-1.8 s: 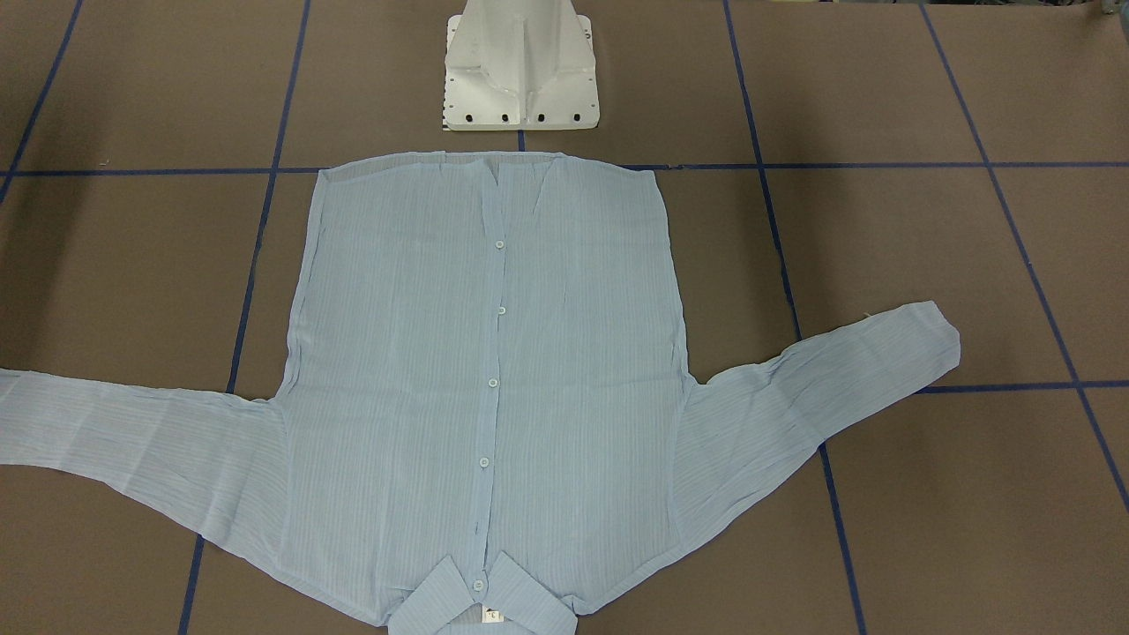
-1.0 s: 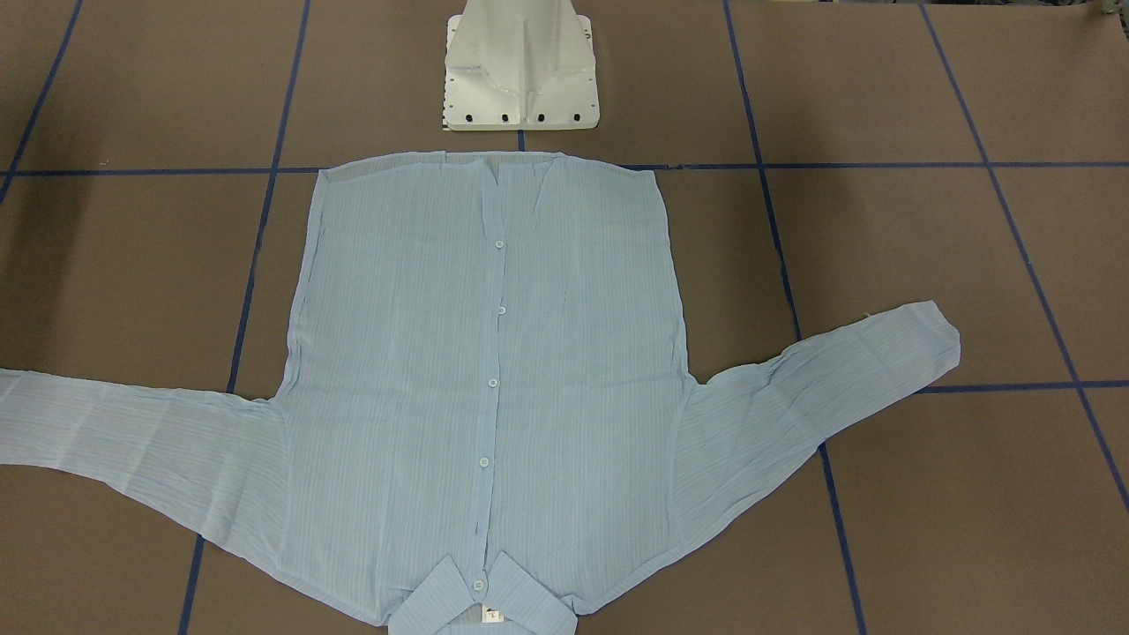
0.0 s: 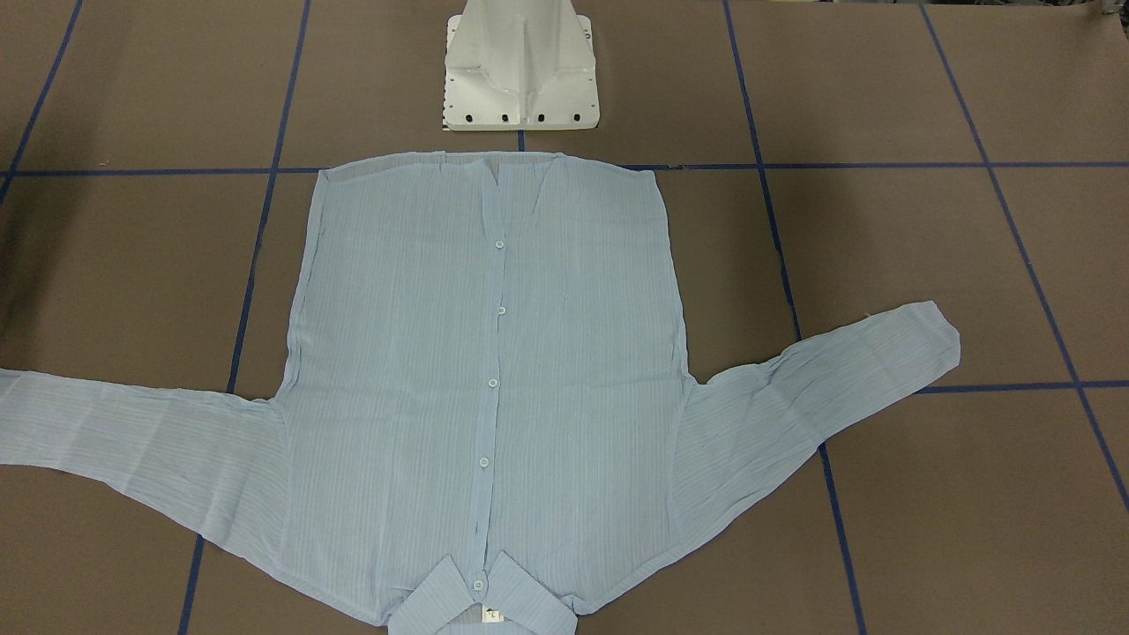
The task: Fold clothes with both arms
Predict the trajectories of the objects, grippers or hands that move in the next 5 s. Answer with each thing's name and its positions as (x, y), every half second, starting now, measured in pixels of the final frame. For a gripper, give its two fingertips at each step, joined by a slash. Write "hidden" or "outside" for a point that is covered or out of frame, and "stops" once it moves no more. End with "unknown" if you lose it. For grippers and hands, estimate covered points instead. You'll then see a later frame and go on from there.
light blue button-up shirt: (482, 400) (482, 400) (482, 400) (482, 400) (481, 400) (481, 400) (480, 400) (485, 400) (500, 400) (518, 399) (522, 399)
robot's right gripper: outside outside outside outside outside outside outside (88, 406)/(86, 407) (358, 400)/(356, 401) (506, 404)/(504, 405) (564, 407)/(563, 408)

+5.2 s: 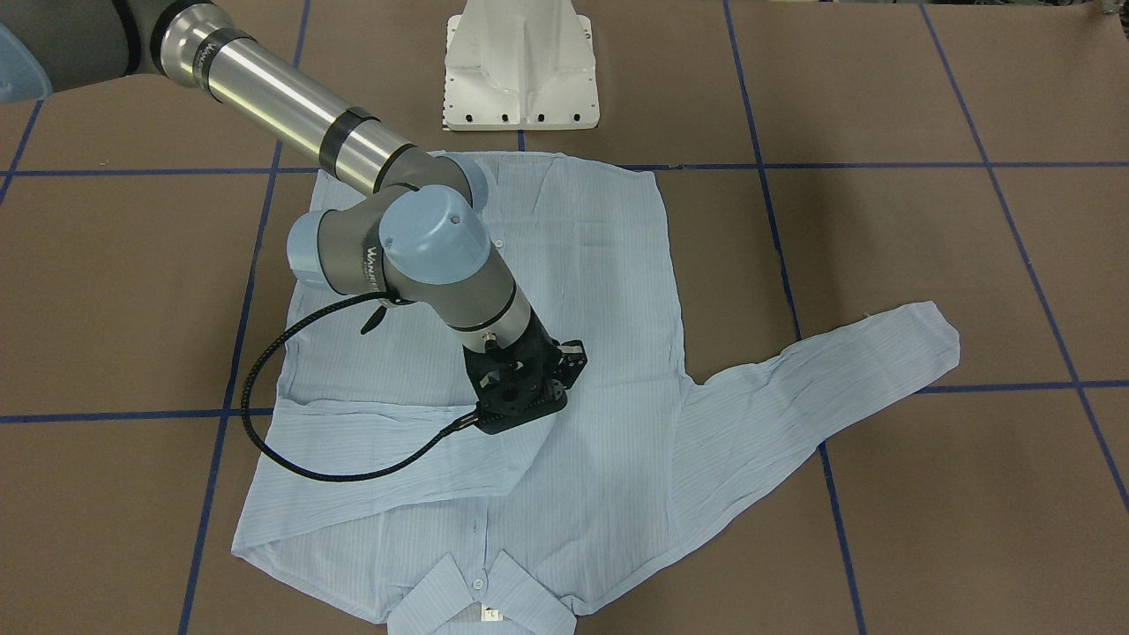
robot's left gripper: outside outside outside/(1103, 307) (1022, 314)/(967, 319) (981, 325)/(935, 329) (968, 334)/(932, 336) (964, 338)/(933, 341) (963, 339)/(936, 342) (948, 341)/(946, 341) (931, 332)/(931, 332) (865, 323)/(864, 323)
robot's right gripper: (577, 408)/(575, 409) (629, 388)/(600, 399) (630, 364)/(562, 385) (514, 361)/(439, 377) (434, 354)/(357, 372) (428, 354)/(350, 373) (428, 355)/(350, 373) (428, 354)/(351, 373) (425, 355)/(348, 374) (382, 359)/(304, 377) (278, 374)/(197, 395)

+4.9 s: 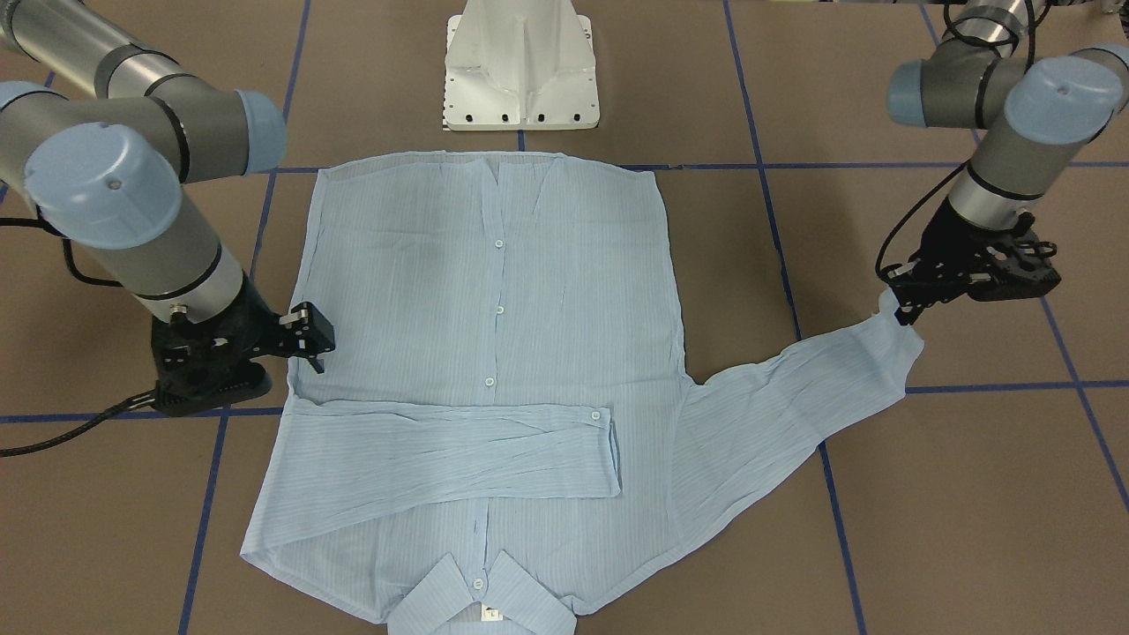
light blue button-up shirt: (519, 399) (506, 400) (489, 400) stops
robot's left gripper: (887, 323)/(886, 323) (774, 305)/(773, 306) (661, 296)/(660, 297) (596, 337)/(595, 337) (542, 340)/(541, 341) (476, 361)/(475, 362) (434, 390)/(433, 391) (413, 380)/(412, 380) (394, 366)/(366, 367) (425, 359)/(356, 361) (522, 318)/(458, 319)
robot's right gripper: (302, 370)/(222, 391) (219, 372)/(137, 392) (199, 370)/(117, 390) (199, 368)/(117, 388) (199, 367)/(117, 387) (199, 369)/(117, 388) (201, 369)/(119, 389) (202, 369)/(120, 389) (202, 369)/(120, 389) (204, 365)/(122, 384) (255, 308)/(183, 323)

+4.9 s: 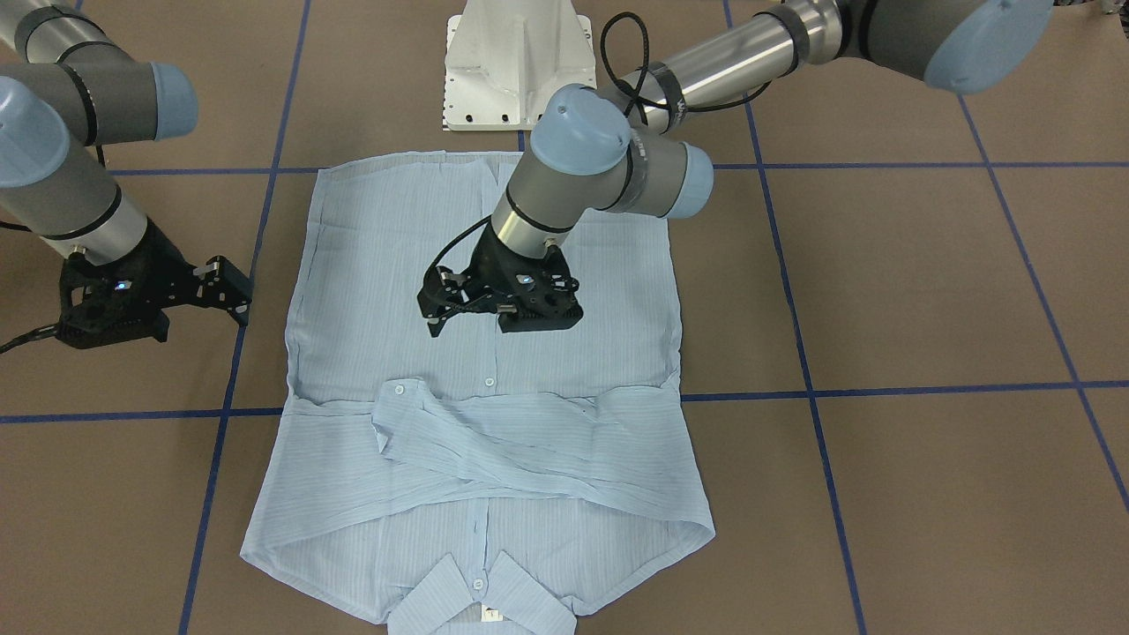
robot's left gripper: (495, 331)/(430, 333) (610, 256)/(547, 253) (648, 219)/(585, 211) (645, 216)/(582, 207) (645, 216)/(583, 207) (645, 216)/(582, 207) (646, 216)/(584, 208) (667, 204)/(608, 200) (680, 177)/(626, 181) (678, 195)/(630, 202) (664, 188)/(626, 194)
robot's right gripper: (240, 327)/(164, 341) (293, 253)/(232, 265) (335, 199)/(280, 208) (338, 194)/(287, 200) (336, 193)/(299, 198) (338, 189)/(310, 193) (327, 189)/(323, 189) (332, 175)/(332, 175) (340, 167)/(340, 167) stops

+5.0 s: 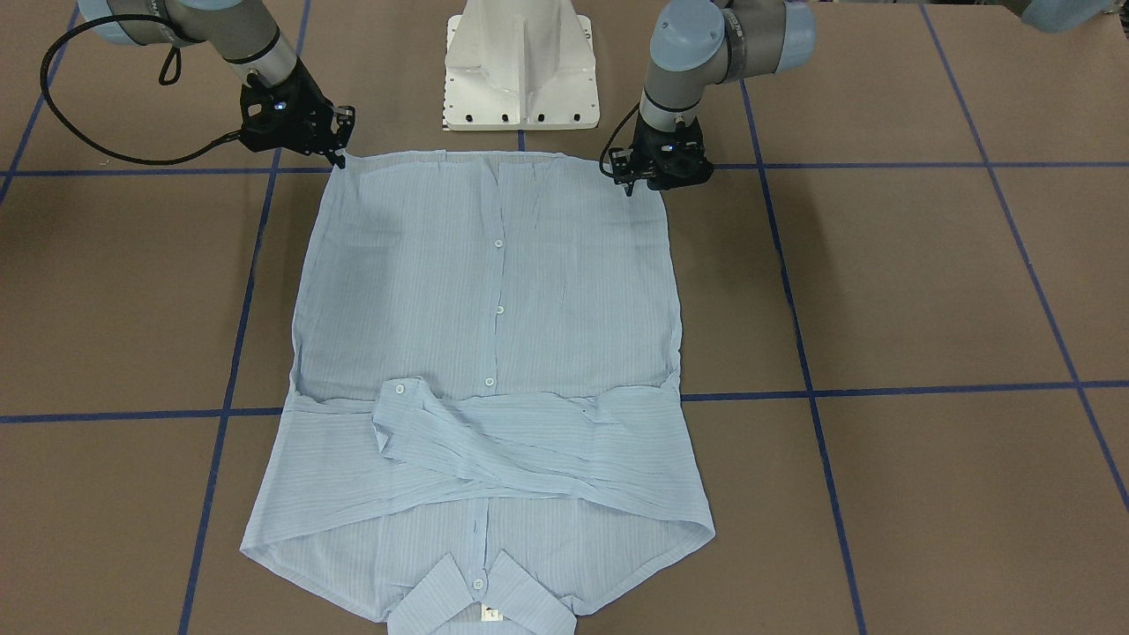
light blue button-up shirt: (483, 397) (483, 397) (483, 394) (483, 391) (483, 389) (483, 386) (483, 387) (483, 394) (483, 401) (482, 433) (482, 459)
robot's left gripper: (664, 188)/(627, 194) (654, 191)/(638, 193) (645, 188)/(645, 188) (664, 165)/(663, 165) (664, 163)/(663, 163) (671, 173)/(671, 173) (677, 180)/(676, 180) (674, 178)/(673, 178) (677, 196)/(677, 196) (709, 244)/(709, 244) (712, 315)/(712, 315)
robot's right gripper: (343, 168)/(343, 168) (342, 168)/(342, 168) (341, 169)/(341, 169) (333, 170)/(333, 170) (313, 173)/(313, 173) (305, 176)/(305, 176) (296, 178)/(296, 178) (287, 181)/(287, 181) (291, 199)/(291, 199) (264, 262)/(264, 262) (244, 360)/(244, 360)

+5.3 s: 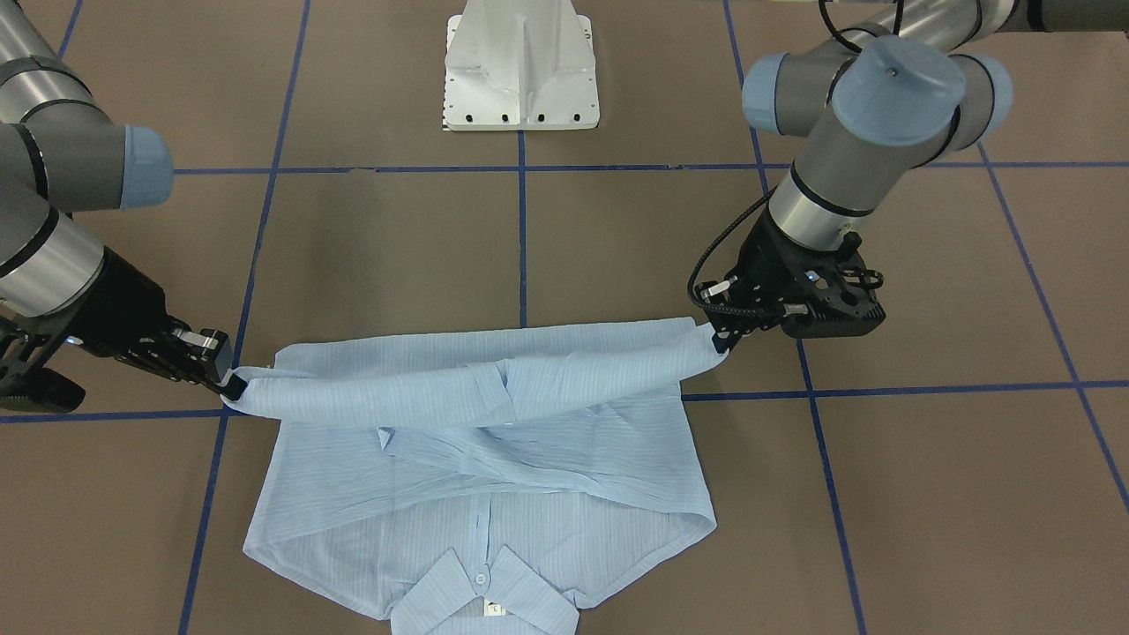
light blue button-up shirt: (482, 471) (482, 473) (482, 474) (482, 474) (482, 474) (482, 474) (482, 474) (482, 474) (465, 456) (429, 417) (394, 378)
robot's left gripper: (720, 371)/(719, 371) (711, 434)/(710, 434) (715, 470)/(714, 470) (723, 475)/(706, 476) (752, 468)/(692, 472) (765, 451)/(701, 454) (766, 447)/(701, 450) (768, 446)/(704, 449) (767, 445)/(703, 448) (769, 442)/(707, 446) (772, 429)/(710, 433)
robot's right gripper: (235, 408)/(235, 408) (223, 459)/(223, 459) (244, 493)/(244, 493) (254, 505)/(246, 504) (291, 492)/(237, 485) (326, 391)/(266, 393) (333, 367)/(274, 368) (328, 370)/(275, 371) (299, 373)/(290, 374) (271, 324)/(271, 324) (263, 209)/(262, 209)

